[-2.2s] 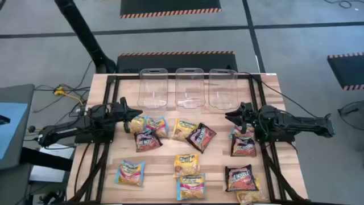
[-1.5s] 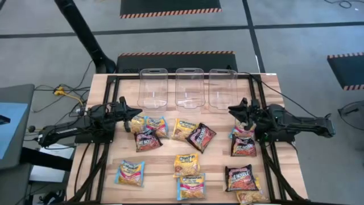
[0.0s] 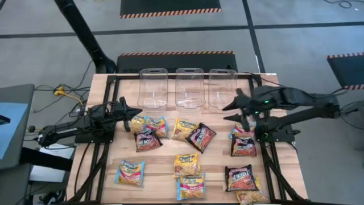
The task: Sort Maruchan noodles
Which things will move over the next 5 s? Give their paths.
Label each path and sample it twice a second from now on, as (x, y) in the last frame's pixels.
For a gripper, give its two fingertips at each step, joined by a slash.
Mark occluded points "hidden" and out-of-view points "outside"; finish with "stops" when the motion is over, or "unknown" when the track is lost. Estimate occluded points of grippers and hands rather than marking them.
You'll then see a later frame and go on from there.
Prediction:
black and red noodle packet: (201, 137) (201, 137) (201, 137) (201, 137) (201, 137) (202, 137) (204, 136) (206, 134) (206, 118) (215, 89) (223, 75)
robot's right gripper: (223, 119)/(222, 110) (208, 130)/(206, 121) (200, 139)/(198, 130) (199, 141)/(196, 133) (199, 139)/(197, 132) (200, 140)/(198, 133) (200, 137)/(200, 137) (203, 136)/(203, 136) (205, 112)/(205, 112) (213, 87)/(213, 87) (223, 70)/(223, 70)

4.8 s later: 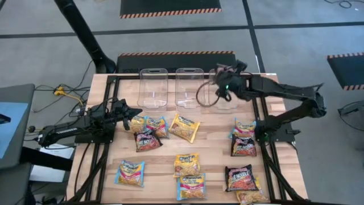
black and red noodle packet: (224, 74) (222, 76) (220, 78) (220, 79) (220, 81) (221, 83) stops
robot's left gripper: (143, 111)/(143, 111) (142, 109)/(142, 109) (140, 103)/(140, 103) (139, 101)/(139, 101) (137, 99)/(137, 99) (136, 97)/(136, 97) (136, 97)/(136, 97) (136, 97)/(136, 97) (138, 99)/(138, 99) (137, 98)/(138, 100) (137, 101)/(137, 104)
robot's right gripper: (223, 72)/(223, 72) (222, 72)/(222, 72) (217, 75)/(217, 75) (218, 75)/(218, 75) (217, 77)/(218, 76) (219, 80)/(219, 78) (218, 82)/(219, 81) (217, 84)/(219, 79) (215, 83)/(217, 77) (204, 88)/(207, 81) (192, 100)/(195, 92)

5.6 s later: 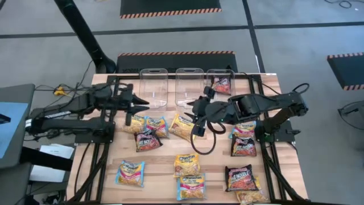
yellow Maruchan noodle packet: (184, 128) (184, 128) (184, 128) (184, 128) (184, 128) (184, 128) (184, 128) (184, 130) (182, 132) (182, 127) (179, 113)
robot's left gripper: (150, 103)/(150, 107) (162, 110)/(161, 114) (174, 120)/(173, 125) (180, 127)/(179, 132) (183, 129)/(182, 134) (181, 126)/(180, 130) (180, 129)/(180, 132) (181, 135)/(181, 135) (182, 132)/(182, 132) (183, 127)/(183, 127) (179, 117)/(179, 117)
robot's right gripper: (184, 113)/(187, 104) (184, 117)/(187, 107) (184, 115)/(187, 105) (184, 111)/(187, 102) (184, 112)/(187, 102) (184, 112)/(187, 103) (184, 112)/(187, 103) (184, 112)/(187, 102) (180, 110)/(184, 101) (181, 106)/(185, 96) (184, 93)/(189, 83)

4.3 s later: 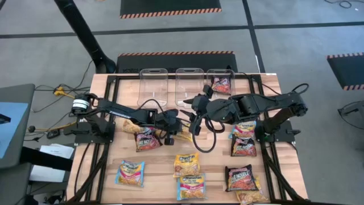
yellow Maruchan noodle packet: (183, 130) (182, 120) (174, 99) (163, 82) (156, 74) (156, 77) (155, 81) (156, 85) stops
robot's left gripper: (183, 130)/(183, 130) (181, 121)/(181, 121) (172, 99)/(172, 99) (157, 76)/(157, 76) (155, 75)/(155, 75) (158, 80)/(158, 80) (158, 81)/(158, 81) (156, 88)/(156, 89) (156, 86)/(157, 88) (156, 76)/(157, 79) (156, 85)/(157, 87)
robot's right gripper: (180, 110)/(184, 101) (183, 98)/(187, 88) (186, 85)/(190, 75) (188, 70)/(193, 60) (193, 61)/(198, 51) (197, 60)/(201, 51) stops

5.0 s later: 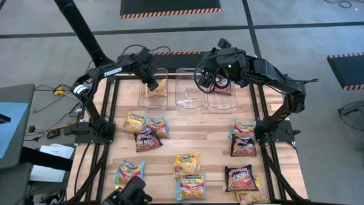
yellow Maruchan noodle packet: (156, 88) (156, 88) (156, 88) (156, 87) (156, 86) (156, 79) (156, 75) (156, 77) (156, 81) (156, 85) (156, 86)
robot's left gripper: (156, 85)/(157, 87) (156, 89)/(157, 92) (156, 91)/(156, 91) (157, 92)/(157, 92) (157, 90)/(157, 90) (154, 81)/(154, 81) (154, 73)/(154, 73) (154, 76)/(154, 76) (155, 77)/(155, 77) (157, 82)/(158, 83) (157, 90)/(159, 91)

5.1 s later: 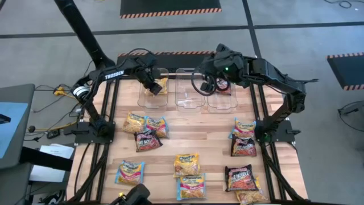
robot's left gripper: (157, 90)/(159, 92) (156, 90)/(157, 92) (155, 99)/(155, 102) (154, 111)/(154, 114) (154, 118)/(154, 121) (155, 125)/(156, 129) stops
robot's right gripper: (198, 70)/(201, 60) (203, 94)/(207, 87) (210, 131)/(216, 122) (206, 160)/(207, 150) (200, 170)/(198, 160) (199, 186)/(196, 176) (198, 194)/(196, 184) (196, 193)/(194, 183) (195, 190)/(194, 185) (193, 191)/(193, 191) (196, 189)/(196, 189)

